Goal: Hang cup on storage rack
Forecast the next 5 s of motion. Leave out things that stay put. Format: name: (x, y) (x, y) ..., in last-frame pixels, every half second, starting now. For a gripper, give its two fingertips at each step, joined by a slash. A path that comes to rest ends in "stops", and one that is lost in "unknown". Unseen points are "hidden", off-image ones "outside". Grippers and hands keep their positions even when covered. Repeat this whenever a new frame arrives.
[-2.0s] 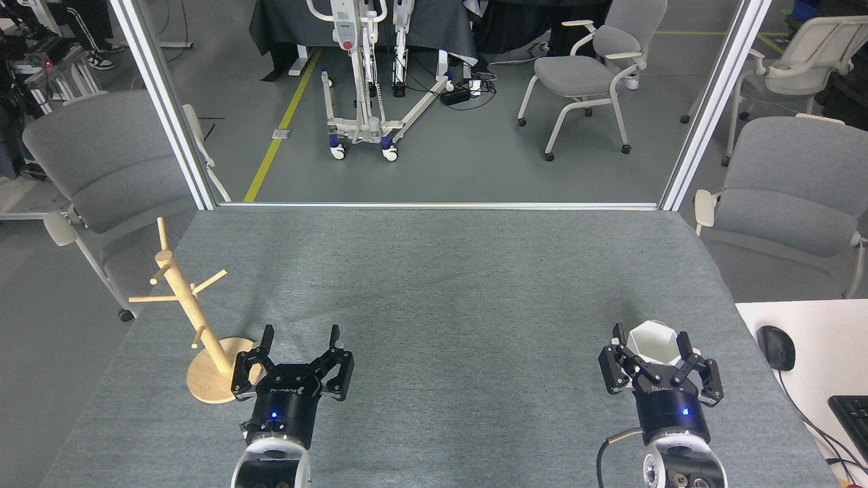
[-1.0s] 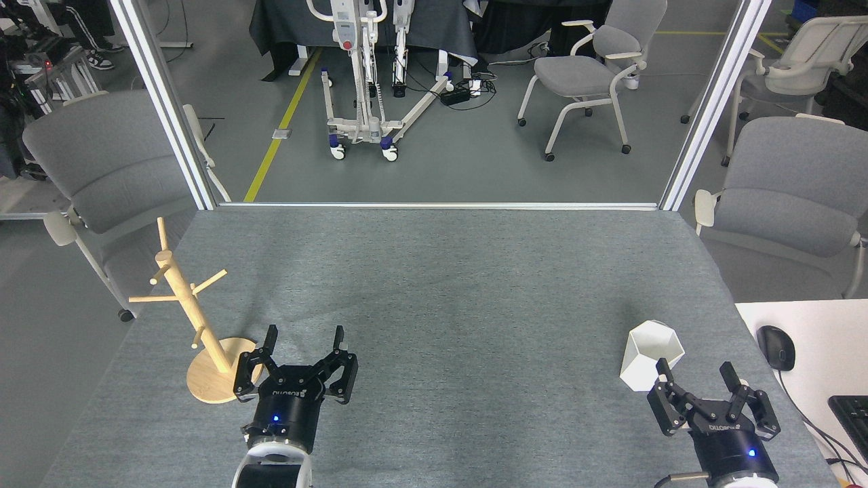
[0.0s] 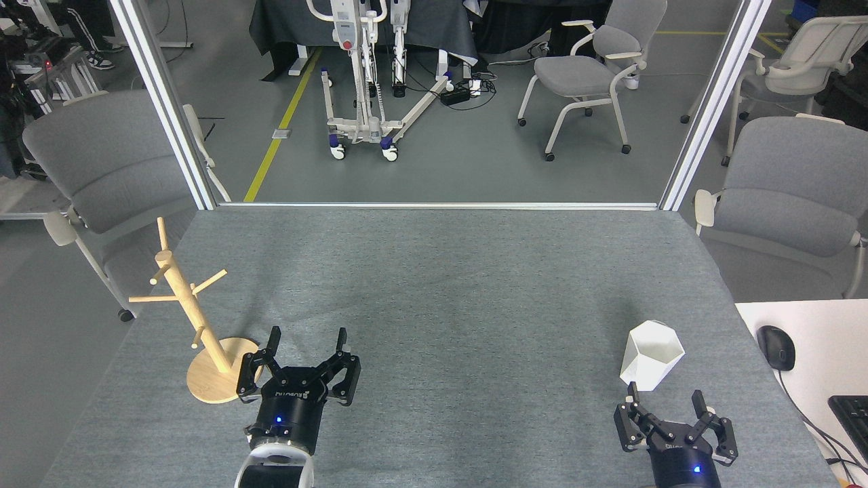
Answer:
white hexagonal cup: (652, 357) (652, 357) (652, 357) (652, 357) (652, 357) (652, 357) (652, 357) (652, 356) (651, 354) (662, 316) (648, 253)
robot's right gripper: (695, 395)/(636, 388) (696, 380)/(639, 374) (692, 369)/(636, 364) (687, 357)/(632, 352) (693, 358)/(638, 354) (687, 350)/(633, 347) (682, 343)/(629, 340) (676, 344)/(624, 341) (662, 337)/(639, 336) (689, 300)/(662, 298) (676, 224)/(655, 222)

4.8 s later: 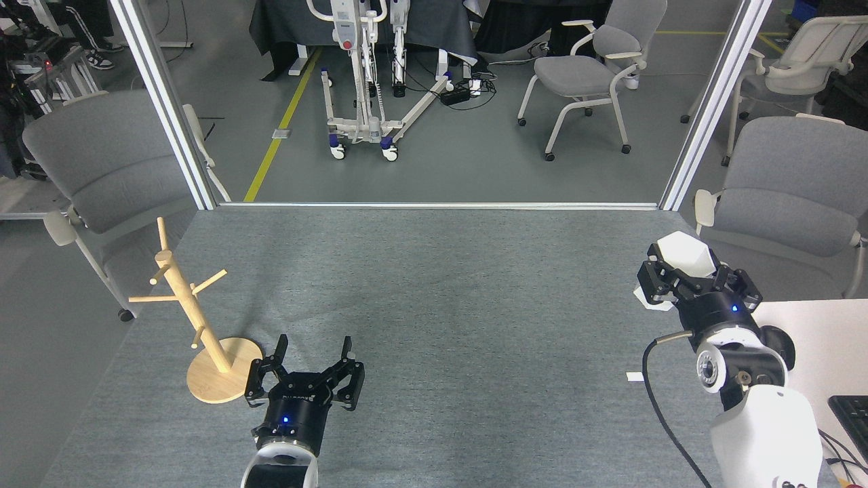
white hexagonal cup: (677, 271) (607, 227) (541, 258) (488, 283) (481, 282) (471, 286) (464, 297) (457, 303) (432, 348) (262, 411) (136, 409)
robot's left gripper: (290, 335)/(348, 337) (316, 330)/(374, 343) (397, 303)/(450, 333) (450, 288)/(496, 331) (465, 286)/(506, 329) (468, 276)/(503, 310) (480, 295)/(480, 295) (471, 302)/(471, 302) (443, 348)/(443, 348) (294, 432)/(294, 432) (138, 409)/(138, 409)
robot's right gripper: (689, 251)/(671, 250) (624, 205)/(603, 201) (528, 252)/(505, 248) (504, 266)/(479, 261) (495, 266)/(471, 262) (481, 270)/(457, 265) (480, 285)/(449, 280) (491, 296)/(429, 287) (504, 268)/(439, 256) (644, 225)/(586, 208) (707, 329)/(650, 321)

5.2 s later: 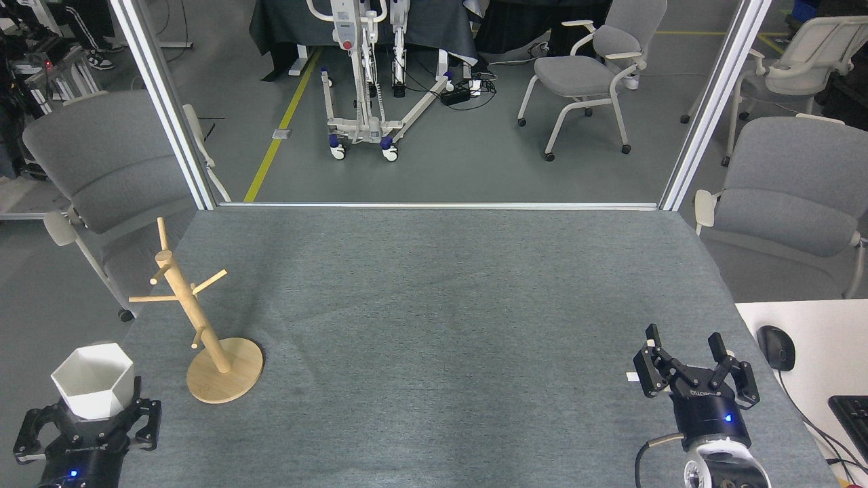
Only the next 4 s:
white hexagonal cup: (98, 385) (91, 328) (111, 319) (141, 321) (161, 327) (168, 329) (157, 339) stops
robot's left gripper: (112, 370)/(112, 370) (103, 316)/(103, 316) (118, 308)/(118, 308) (154, 310)/(154, 310) (136, 319)/(199, 330) (158, 343)/(218, 354) (209, 370)/(265, 378) (306, 315)/(361, 323) (316, 302)/(373, 308)
robot's right gripper: (712, 337)/(654, 330) (694, 334)/(636, 328) (690, 332)/(633, 326) (677, 330)/(619, 324) stops

